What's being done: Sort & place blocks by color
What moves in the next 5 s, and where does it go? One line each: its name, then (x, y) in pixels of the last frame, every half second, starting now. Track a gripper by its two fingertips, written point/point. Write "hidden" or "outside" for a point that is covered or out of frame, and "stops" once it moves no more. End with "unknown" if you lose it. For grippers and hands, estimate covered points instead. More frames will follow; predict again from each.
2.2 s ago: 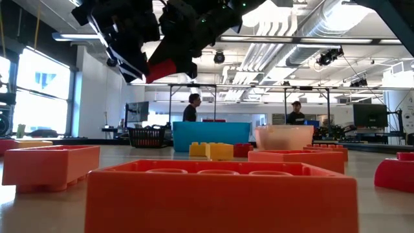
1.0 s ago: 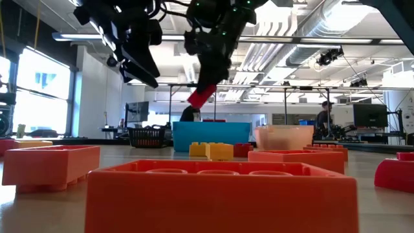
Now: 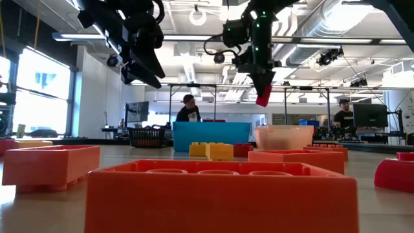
red block: (264, 95) (277, 102) (276, 113) hidden hidden hidden hidden hidden hidden hidden hidden
robot's left gripper: (161, 87)/(164, 78) (162, 86)/(165, 78) (162, 86)/(165, 78) (167, 82)/(170, 73) (185, 64)/(186, 55) (199, 51)/(198, 44) (210, 89)/(207, 84) (205, 134)/(202, 136) (206, 149)/(204, 154) (207, 149)/(206, 152) (206, 149)/(206, 151)
robot's right gripper: (261, 98)/(264, 97) (271, 103)/(274, 104) (270, 114)/(275, 116) (265, 108)/(272, 111) (255, 68)/(263, 72) (252, 56)/(261, 60) (248, 52)/(257, 56) stops

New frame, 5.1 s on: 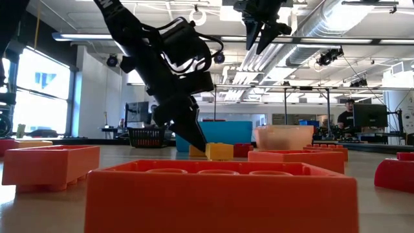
yellow block: (207, 150) (209, 133) (210, 110) (208, 101) (206, 107) hidden hidden hidden hidden hidden hidden
robot's left gripper: (206, 148)/(205, 150) (207, 136)/(207, 137) (210, 95)/(213, 94) (204, 106)/(207, 106) (204, 108)/(209, 107) (204, 106)/(209, 105) (204, 93)/(209, 91) stops
robot's right gripper: (248, 51)/(257, 54) (248, 51)/(257, 54) (248, 51)/(256, 55) (246, 50)/(254, 54) (263, 53)/(272, 57) (300, 81)/(313, 81) (314, 96)/(328, 96) (333, 124)/(346, 120) (320, 142)/(331, 140) (314, 144)/(327, 142) (322, 158)/(337, 154)

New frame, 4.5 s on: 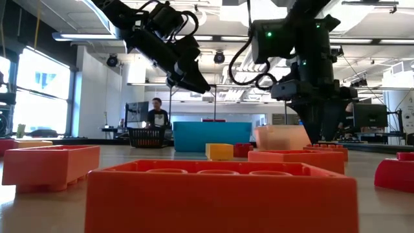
orange block: (325, 153) (324, 154) (322, 150) (307, 124) (259, 85) (241, 79) (236, 93) (228, 94) (222, 93) (217, 91) (215, 90)
robot's left gripper: (205, 92)/(210, 90) (205, 92)/(210, 89) (205, 92)/(210, 89) (206, 92)/(213, 86) (213, 84)/(220, 72) (216, 81)/(223, 67) (212, 90)/(221, 76) (214, 94)/(223, 79) (216, 92)/(224, 77) (215, 93)/(222, 82) (215, 92)/(219, 85)
robot's right gripper: (314, 144)/(327, 142) (322, 158)/(337, 154) (330, 161)/(337, 159) (310, 130)/(316, 131) (252, 88)/(257, 92) (242, 84)/(243, 86) (235, 100)/(236, 101) (228, 101)/(229, 103) (216, 90)/(218, 92) (216, 99)/(218, 99) (216, 99)/(219, 99)

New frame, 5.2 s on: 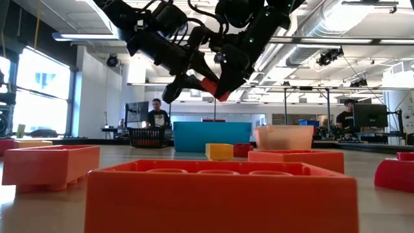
orange block: (215, 89) (199, 103) (178, 110) (162, 114) (159, 121) hidden hidden hidden hidden hidden hidden
robot's left gripper: (215, 91)/(219, 85) (199, 104)/(203, 100) (175, 106)/(178, 103) (161, 111)/(165, 109) (156, 113)/(161, 112) (156, 114)/(163, 112) (164, 91)/(170, 86) (167, 69)/(172, 62) (172, 57)/(175, 46) stops
robot's right gripper: (216, 98)/(219, 99) (218, 100)/(223, 99) (220, 101)/(226, 101) (221, 102)/(227, 101) (221, 102)/(227, 101) (224, 104)/(230, 104) (232, 106)/(240, 111) (238, 106)/(247, 113) (235, 119)/(241, 122) (240, 137)/(245, 137) (238, 145)/(244, 146)

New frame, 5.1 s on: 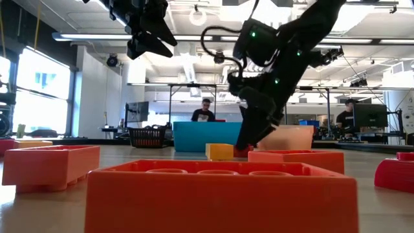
small dark red block: (243, 150) (244, 150) (252, 140) (267, 126) (281, 113) hidden hidden hidden hidden hidden hidden
robot's left gripper: (173, 56)/(176, 46) (173, 57)/(177, 48) (172, 60)/(177, 52) (170, 64)/(176, 56) (169, 65)/(176, 57) (167, 66)/(175, 58) (149, 79)/(162, 69) (145, 80)/(154, 68) (138, 76)/(128, 69) (117, 78)/(91, 74) (81, 113)/(43, 109)
robot's right gripper: (237, 151)/(243, 151) (237, 154)/(240, 155) (230, 116)/(233, 120) (247, 86)/(251, 88) (275, 117)/(279, 117) (282, 132)/(286, 132) (281, 132)/(287, 130) (279, 131)/(286, 130) (274, 112)/(283, 113) (266, 89)/(277, 95) (260, 83)/(273, 90)

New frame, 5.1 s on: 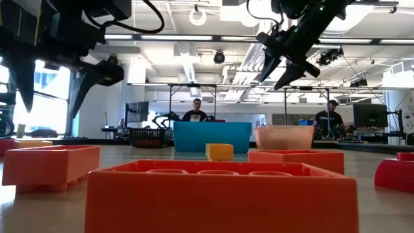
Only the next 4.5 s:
yellow block: (34, 148) (34, 148) (35, 148) (36, 148) (67, 143) (142, 114) (196, 87) (199, 105) hidden hidden
robot's left gripper: (72, 119)/(32, 115) (55, 133)/(9, 132) (55, 146)/(8, 148) (50, 160)/(16, 163) (68, 155)/(51, 157) (147, 120)/(140, 122) (197, 88)/(199, 88) (198, 114)/(200, 113) (198, 120)/(201, 118) (197, 115)/(202, 113)
robot's right gripper: (260, 82)/(273, 89) (259, 79)/(273, 87) (258, 78)/(272, 86) (257, 76)/(270, 84) (256, 76)/(270, 84) (255, 75)/(268, 83) (255, 75)/(268, 83) (256, 76)/(268, 83) (254, 73)/(265, 84) (259, 55)/(268, 73)

